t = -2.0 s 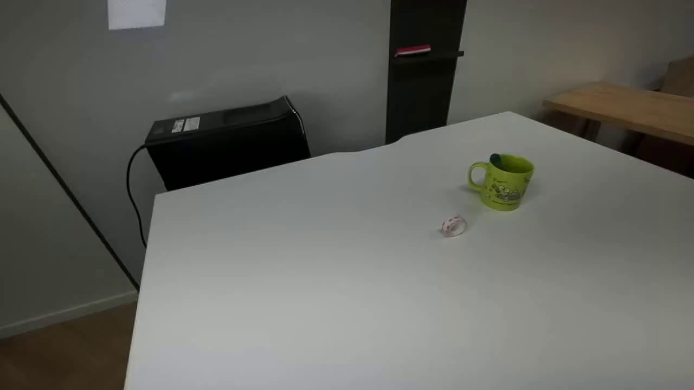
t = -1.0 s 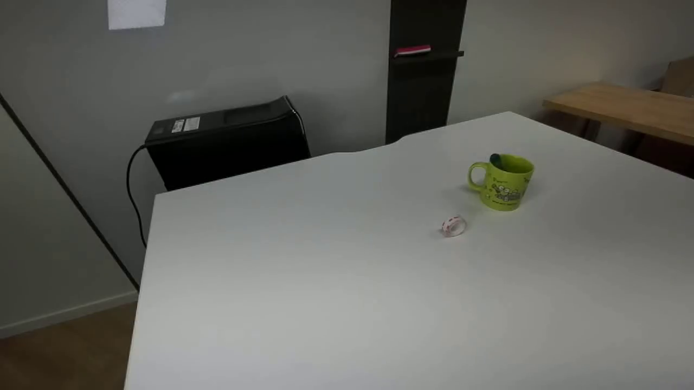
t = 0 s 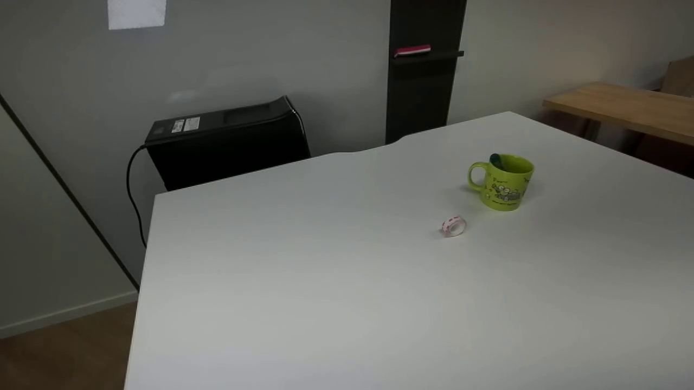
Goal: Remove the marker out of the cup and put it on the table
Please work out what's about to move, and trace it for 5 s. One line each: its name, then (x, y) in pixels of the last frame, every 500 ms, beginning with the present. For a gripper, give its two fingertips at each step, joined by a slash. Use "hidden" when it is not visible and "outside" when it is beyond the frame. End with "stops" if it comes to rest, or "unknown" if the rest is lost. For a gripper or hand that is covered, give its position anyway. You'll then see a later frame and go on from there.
gripper: outside outside (671, 12)/(615, 11) (625, 36)/(574, 38) (606, 48)/(566, 52) (599, 47)/(564, 51) (603, 52)/(572, 59) (590, 89)/(577, 99) (560, 108)/(555, 122) (518, 121)/(515, 136) (507, 130)/(507, 146)

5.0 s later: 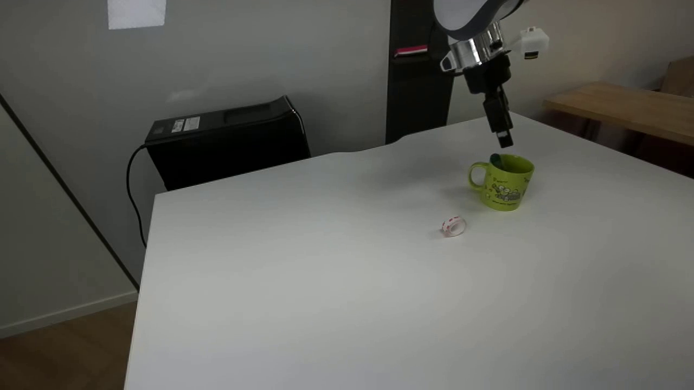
green marker: (502, 178) (502, 178) (502, 178) (502, 178) (502, 178) (503, 177) (508, 176) (515, 173) (528, 157) (547, 130) (525, 134)
gripper: (507, 130)/(507, 146) (511, 136)/(511, 152) (505, 139)/(505, 155) (501, 139)/(499, 156) (500, 141)/(497, 158) (502, 142)/(499, 158) (504, 148)/(502, 156) (505, 151)/(504, 156) (523, 134)/(520, 139) (547, 105)/(542, 110) (542, 107)/(537, 111)

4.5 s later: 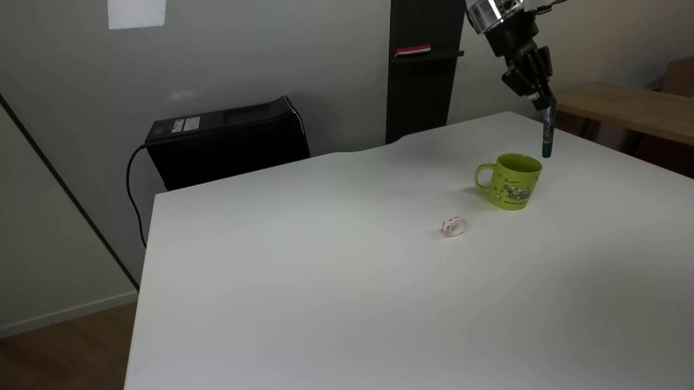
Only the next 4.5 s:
green marker: (549, 128) (524, 134) (499, 141) (447, 144) (407, 144) (410, 158) (421, 174) (431, 189) (437, 200) (437, 200)
gripper: (548, 104)/(543, 109) (540, 108)/(535, 112) (504, 117)/(498, 121) (452, 124)/(446, 128) (411, 127)/(404, 131) (406, 144)/(399, 148) (418, 169)/(411, 174) (446, 188)/(438, 192) (465, 179)/(441, 191) (460, 133)/(425, 143)

